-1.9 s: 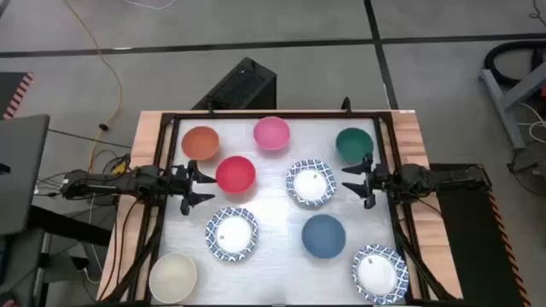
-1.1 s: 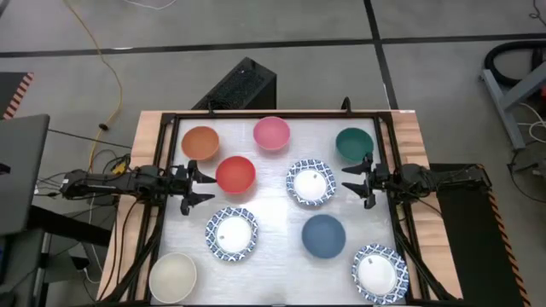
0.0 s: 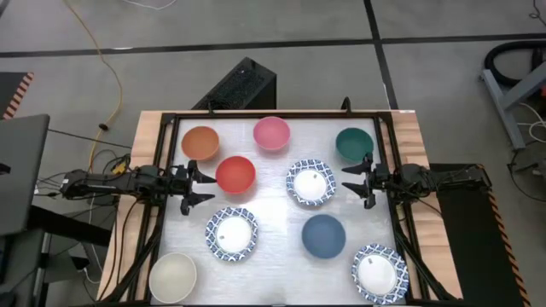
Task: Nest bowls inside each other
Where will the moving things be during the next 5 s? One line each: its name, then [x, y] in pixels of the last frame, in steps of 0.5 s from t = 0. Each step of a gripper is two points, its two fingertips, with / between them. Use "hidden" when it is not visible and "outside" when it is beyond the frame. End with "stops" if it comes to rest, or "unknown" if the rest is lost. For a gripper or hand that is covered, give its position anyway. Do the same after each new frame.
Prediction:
robot's left gripper: [217, 182]/[215, 196] [217, 179]/[216, 193] [217, 179]/[215, 191] [213, 171]/[210, 176] [211, 177]/[210, 186] [203, 210]/[210, 218] [198, 209]/[209, 214] [206, 214]/[217, 221] [213, 218]/[222, 227] [218, 223]/[226, 233] [216, 220]/[225, 228]

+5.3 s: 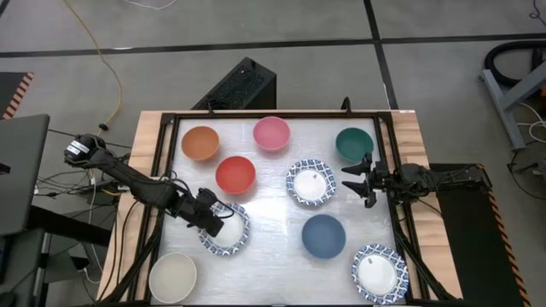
blue patterned paper plate: [224, 229] [224, 229] [229, 234] [231, 235] [241, 219] [257, 192] [281, 179] [298, 178] [312, 178] [312, 182] [312, 184]
robot's left gripper: [213, 217]/[222, 225] [203, 209]/[212, 218] [207, 216]/[216, 224] [216, 221]/[216, 221] [224, 219]/[224, 219] [235, 189]/[235, 189] [260, 173]/[260, 173] [284, 173]/[284, 173] [294, 173]/[294, 173] [295, 175]/[296, 175] [292, 174]/[298, 177]
robot's right gripper: [342, 183]/[342, 170] [342, 183]/[342, 171] [342, 183]/[342, 171] [342, 183]/[342, 170] [343, 181]/[342, 171] [343, 175]/[343, 167] [380, 153]/[374, 142] stops

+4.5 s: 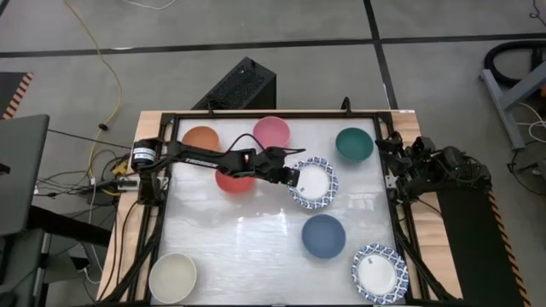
blue patterned paper plate: [380, 274] [380, 274] [380, 274] [380, 274] [380, 274] [380, 274] [380, 274] [379, 275] [379, 277] [374, 276] [361, 272]
robot's left gripper: [295, 175]/[296, 175] [292, 174]/[298, 177] [288, 175]/[296, 180] [292, 169]/[299, 176] [267, 156]/[272, 164] [251, 162]/[256, 170] [248, 164]/[253, 173] [246, 167]/[250, 176] [243, 168]/[247, 177] [236, 167]/[240, 178] [229, 160]/[233, 170]
robot's right gripper: [379, 153]/[374, 141] [379, 153]/[374, 141] [367, 158]/[365, 145] [358, 172]/[360, 162] [368, 217]/[368, 206] [382, 248]/[378, 235] [377, 257]/[374, 243] [372, 261]/[369, 246] [374, 257]/[374, 257] [369, 260]/[369, 260] [366, 249]/[366, 249]

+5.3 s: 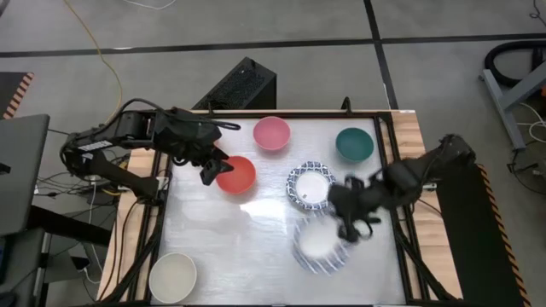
blue patterned paper plate: [323, 241] [294, 170] [284, 155] [274, 155] [269, 154] [274, 156] [288, 165] [303, 173] [312, 179] [312, 181] [313, 184]
robot's left gripper: [230, 157]/[234, 167] [237, 143]/[241, 154] [246, 149]/[250, 158] [250, 149]/[254, 157] [248, 151]/[249, 153] [248, 149]/[248, 149] [257, 149]/[257, 149] [283, 167]/[283, 167] [295, 178]/[295, 178] [293, 176]/[293, 176] [296, 182]/[296, 182]
robot's right gripper: [331, 214]/[331, 214] [315, 155]/[315, 155] [306, 141]/[306, 141] [293, 140]/[293, 140] [291, 140]/[291, 140] [292, 140]/[297, 136] [320, 123]/[325, 118] [333, 116]/[338, 112] stops

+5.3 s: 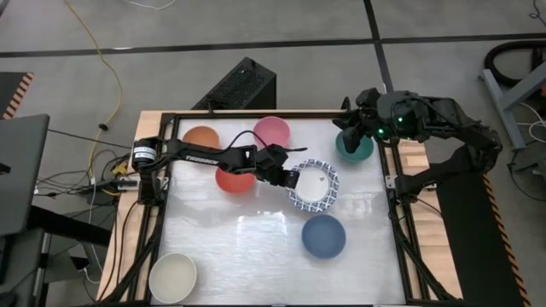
robot's left gripper: [295, 182]/[295, 182] [294, 182]/[297, 182] [294, 179]/[302, 182] [288, 178]/[296, 183] [286, 165]/[293, 174] [241, 141]/[247, 153] [209, 152]/[217, 161] [201, 155]/[209, 165] [198, 162]/[204, 169] [200, 166]/[200, 166] [207, 161]/[207, 161]

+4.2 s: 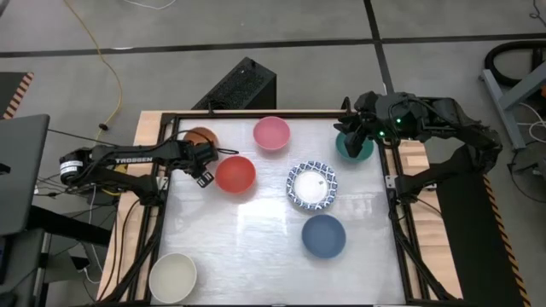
orange bowl: [200, 143] [202, 141] [203, 138] [204, 137] [204, 137] [202, 138] [194, 140] [213, 139] [249, 137] [291, 145] [305, 162]
robot's left gripper: [198, 165]/[201, 168] [201, 167]/[201, 167] [212, 160]/[212, 160] [210, 149]/[214, 161] [202, 149]/[206, 161] [202, 155]/[205, 162] [203, 161]/[203, 161] [216, 153]/[216, 153] [249, 151]/[249, 151] [289, 167]/[289, 167] [303, 182]/[303, 182]
robot's right gripper: [334, 125]/[339, 119] [334, 124]/[338, 118] [334, 124]/[338, 118] [334, 124]/[338, 118] [334, 124]/[338, 118] [334, 123]/[339, 117] [333, 121]/[338, 115] [331, 121]/[335, 116] [330, 118]/[336, 113] [348, 113]/[354, 109] [349, 114]/[355, 111]

